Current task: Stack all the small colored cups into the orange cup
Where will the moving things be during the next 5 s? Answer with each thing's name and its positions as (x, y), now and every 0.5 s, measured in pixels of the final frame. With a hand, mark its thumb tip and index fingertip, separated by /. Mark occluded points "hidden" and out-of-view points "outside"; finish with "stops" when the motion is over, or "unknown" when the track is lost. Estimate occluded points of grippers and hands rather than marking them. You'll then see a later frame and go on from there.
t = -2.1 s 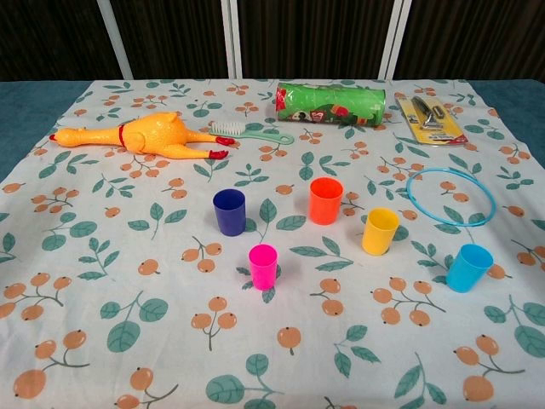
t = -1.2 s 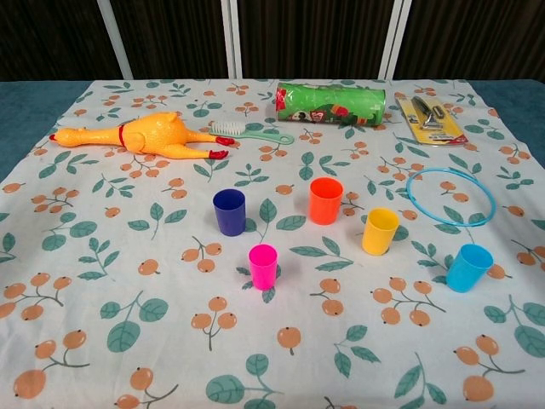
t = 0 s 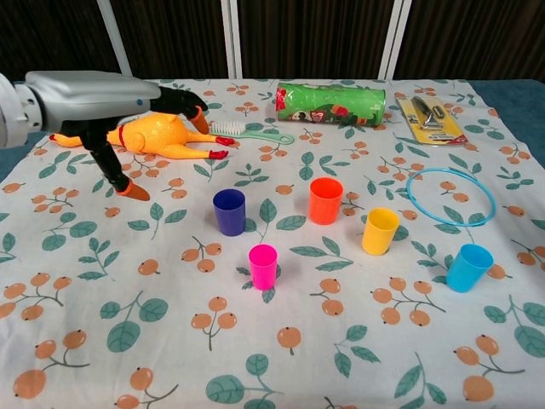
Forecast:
dark blue cup: (230, 212) (230, 212) (230, 212) (229, 213) (237, 202) (273, 165) (315, 147) (321, 163) (317, 173) (325, 200) (325, 200)
left robot hand: (148, 198)/(206, 132) (191, 214)/(237, 162) (209, 219)/(243, 182) (214, 221)/(239, 192) (226, 208)/(247, 184) (262, 171)/(281, 144) (305, 154)/(322, 126) (312, 170)/(330, 143) (308, 180)/(326, 153) (295, 190)/(344, 114) (103, 110)/(146, 7)

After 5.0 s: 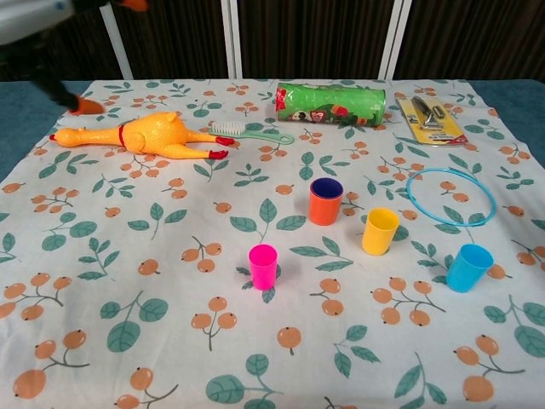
yellow cup: (380, 231) (380, 231) (380, 231) (380, 231) (380, 231) (380, 231) (379, 233) (375, 205) (364, 160) (346, 157) (330, 168)
right robot hand: outside (505, 187)/(474, 108) (423, 219)/(379, 149) (390, 238)/(357, 189) (393, 237)/(370, 203) (392, 238)/(375, 210) (387, 237)/(374, 211) (383, 209)/(371, 182) (372, 160)/(360, 135) (353, 157)/(342, 133) (336, 168)/(326, 144)

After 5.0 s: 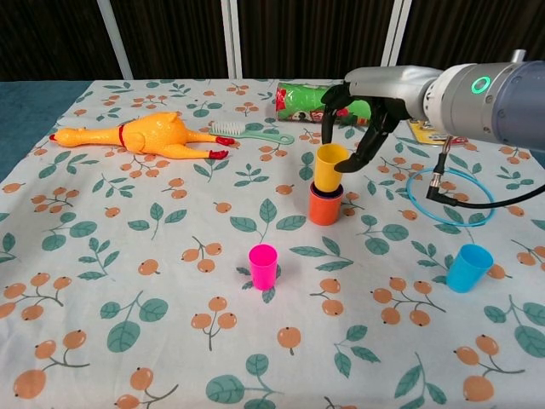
yellow cup: (330, 168) (333, 177) (326, 198) stops
light blue cup: (469, 268) (469, 268) (469, 268) (469, 268) (469, 268) (469, 268) (469, 268) (470, 268) (465, 261) (433, 223) (373, 158)
right robot hand: (336, 168)/(326, 144) (342, 178)/(324, 147) (397, 147)/(369, 78) (494, 206)/(446, 131) (467, 252)/(428, 194) (477, 263)/(438, 209) (490, 278)/(454, 230) (485, 279)/(461, 246) (477, 269)/(459, 240) (444, 230)/(428, 201) (381, 160)/(367, 134)

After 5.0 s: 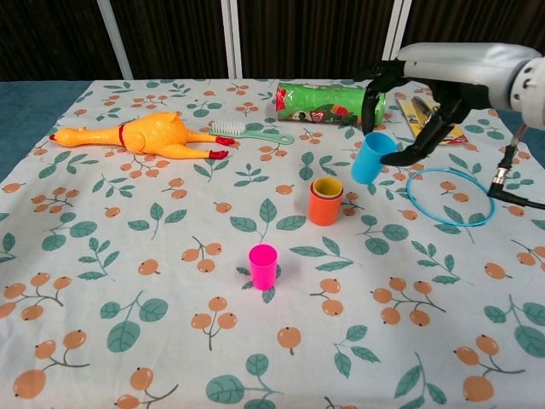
light blue cup: (373, 158) (340, 162) (337, 175) (326, 196) stops
left robot hand: outside outside outside outside outside outside (83, 225)/(148, 142) (183, 256)/(243, 190) (229, 270)/(275, 223) (243, 275)/(279, 239) (249, 273)/(276, 245)
right robot hand: (381, 160)/(367, 134) (344, 162)/(334, 139) (341, 176)/(330, 154) (348, 185)/(316, 115) (457, 125)/(426, 36) outside outside outside outside outside outside

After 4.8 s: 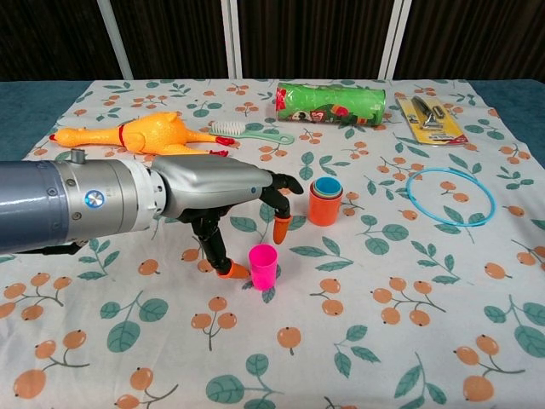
pink cup: (263, 267) (263, 267) (261, 268) (264, 266) (272, 229) (294, 135) (314, 144) (320, 159) (318, 172) (324, 189) (326, 196)
left robot hand: (248, 273)/(278, 243) (250, 272)/(273, 248) (249, 273)/(267, 251) (253, 270)/(271, 249) (261, 233)/(278, 210) (284, 140)/(295, 114) (305, 148)/(314, 124) (311, 163)/(320, 141) (308, 177)/(320, 152) (308, 198)/(332, 157) (295, 145)/(328, 89)

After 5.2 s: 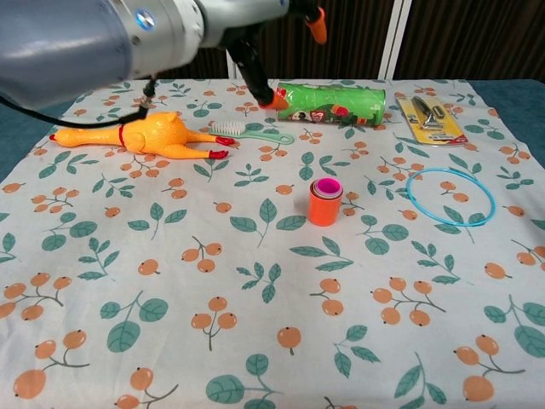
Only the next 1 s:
left robot hand: (286, 105)/(322, 42) (103, 80)/(135, 3) outside

